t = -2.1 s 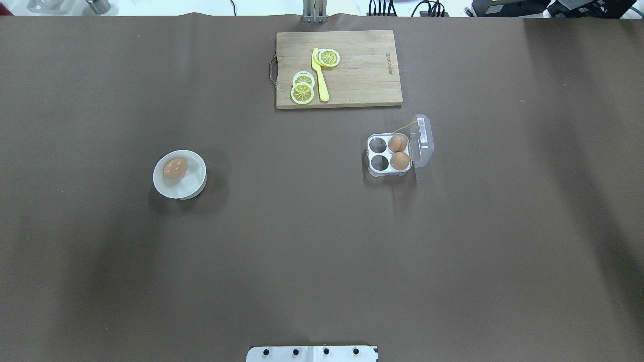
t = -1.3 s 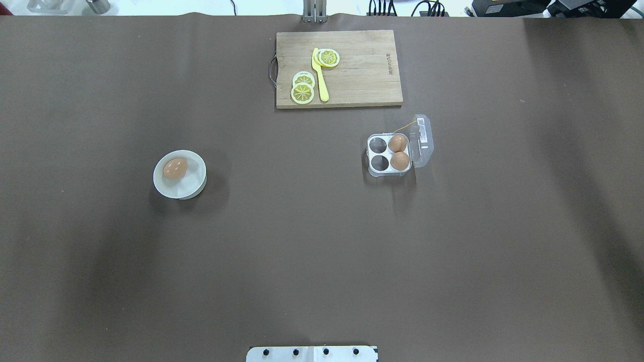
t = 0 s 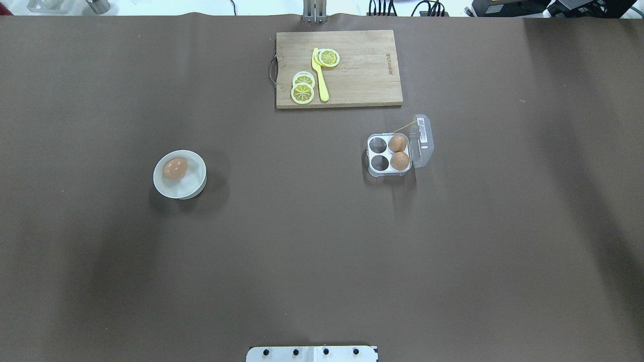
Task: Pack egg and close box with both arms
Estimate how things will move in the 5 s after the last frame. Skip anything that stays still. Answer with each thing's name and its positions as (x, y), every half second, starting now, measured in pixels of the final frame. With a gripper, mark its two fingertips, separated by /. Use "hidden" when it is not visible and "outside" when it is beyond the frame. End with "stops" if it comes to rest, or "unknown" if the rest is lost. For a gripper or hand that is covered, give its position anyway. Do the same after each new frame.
robot's left gripper: outside outside outside outside outside (10, 84)/(53, 86) (95, 96)/(138, 100) (135, 128)/(175, 135) (151, 151)/(187, 158) (156, 157)/(187, 163) (165, 166)/(194, 172)

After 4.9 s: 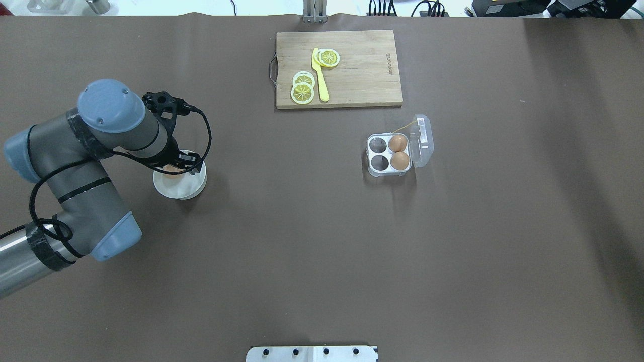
brown egg: (175, 168) (175, 168) (175, 168) (175, 168) hidden hidden hidden hidden hidden (187, 161) (188, 159)
robot's left gripper: (164, 164)/(193, 171) (166, 169)/(195, 175) (166, 171)/(195, 178) (169, 170)/(197, 177) (172, 169)/(200, 175) (171, 169)/(200, 176) (172, 170)/(199, 176) stops

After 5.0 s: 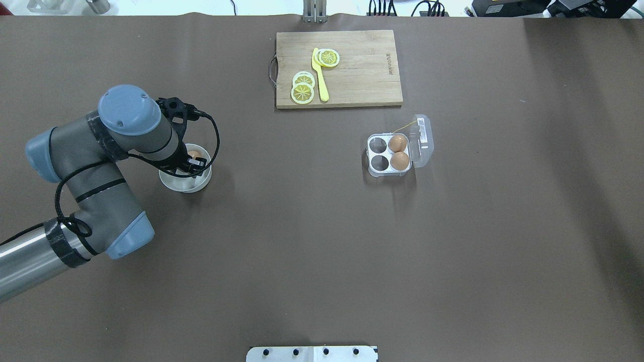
robot's left gripper: (176, 170)/(195, 174) (171, 167)/(197, 173) (171, 162)/(200, 168) (174, 160)/(202, 166) (178, 157)/(207, 163) (176, 153)/(205, 159) stops

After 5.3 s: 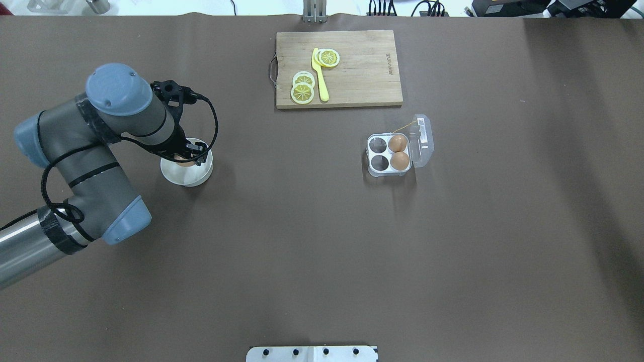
brown egg: (185, 157) (184, 146) (216, 129) (282, 129) (362, 141) hidden hidden hidden (379, 141) stops
robot's left gripper: (174, 157)/(198, 162) (169, 146)/(193, 149) (200, 128)/(226, 126) (271, 135)/(296, 127) (349, 143)/(373, 134) (373, 149)/(397, 141) (377, 147)/(401, 139) (372, 149)/(395, 141) (370, 152)/(390, 145) (365, 139)/(386, 131) (293, 120)/(326, 106)

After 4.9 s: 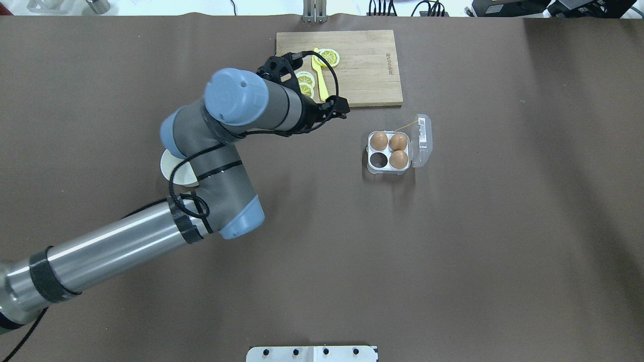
robot's left gripper: (310, 127)/(344, 114) (224, 86)/(260, 70) (127, 46)/(162, 26) (107, 45)/(141, 27) (97, 42)/(131, 24) (95, 41)/(129, 23) (91, 38)/(125, 19) (91, 36)/(125, 18) (59, 21)/(93, 3) outside outside
robot's right gripper: outside (618, 113)/outside (543, 128)/(558, 129) (485, 128)/(485, 128) (443, 133)/(443, 133) (411, 135)/(411, 135) (378, 138)/(378, 138) (345, 124)/(356, 128) (377, 70)/(416, 85) (509, 55)/(556, 55) (624, 99)/outside

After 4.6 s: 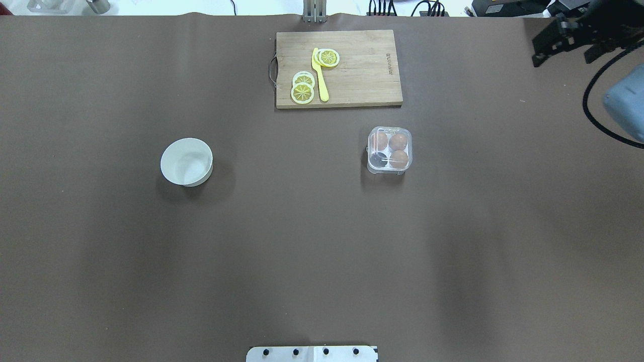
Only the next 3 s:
robot's right gripper: (537, 64)/(585, 60) (642, 109)/outside outside outside outside outside outside

